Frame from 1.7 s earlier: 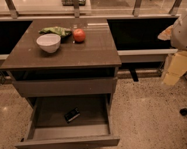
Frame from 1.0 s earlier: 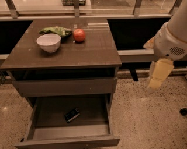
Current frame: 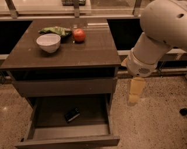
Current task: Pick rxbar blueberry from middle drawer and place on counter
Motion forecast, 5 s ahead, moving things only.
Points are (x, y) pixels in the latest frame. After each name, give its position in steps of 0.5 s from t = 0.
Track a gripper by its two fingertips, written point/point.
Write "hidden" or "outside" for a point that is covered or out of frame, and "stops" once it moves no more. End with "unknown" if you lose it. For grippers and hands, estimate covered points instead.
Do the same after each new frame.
robot gripper with yellow fingers: (121, 65)/(131, 106) (104, 67)/(122, 107) (92, 74)/(116, 108) (83, 82)/(110, 110) (75, 90)/(104, 112) (76, 95)/(103, 118) (76, 96)/(101, 120) (76, 101)/(94, 129) (76, 100)/(89, 130) (77, 99)/(89, 130) (79, 99)/(87, 130)

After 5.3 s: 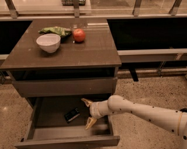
robot gripper with yellow fingers: (81, 99)/(86, 129) (79, 98)/(81, 126) (76, 97)/(75, 124) (74, 99)/(70, 126) (73, 101)/(67, 127) (74, 103)/(68, 127) (75, 104)/(69, 127) (76, 104)/(69, 126) (75, 103)/(69, 125) (73, 104)/(68, 123) (70, 108)/(67, 120)

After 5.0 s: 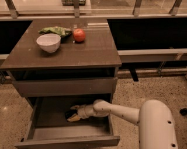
dark blue snack bar: (72, 115) (72, 113) (73, 112) (73, 111) (73, 111) (71, 108) (67, 103) (60, 90) (60, 72) (67, 49) (82, 35)
robot gripper with yellow fingers: (70, 108)/(67, 120) (70, 108)/(68, 118) (70, 107)/(69, 117) (71, 106)/(70, 117) (70, 106)/(70, 117) (67, 103)/(68, 114) (63, 98)/(65, 110) (54, 85)/(60, 98) (53, 67)/(59, 82) (61, 43)/(64, 59) (77, 28)/(76, 42)

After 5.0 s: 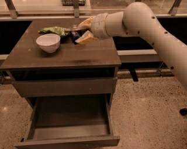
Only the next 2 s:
dark blue snack bar: (82, 35) (89, 39) (91, 42) (91, 43) (92, 49)
robot gripper with yellow fingers: (77, 28)/(76, 42) (85, 32)/(82, 43) (87, 36)/(84, 45) (88, 34)/(84, 45) (89, 30)/(83, 47)

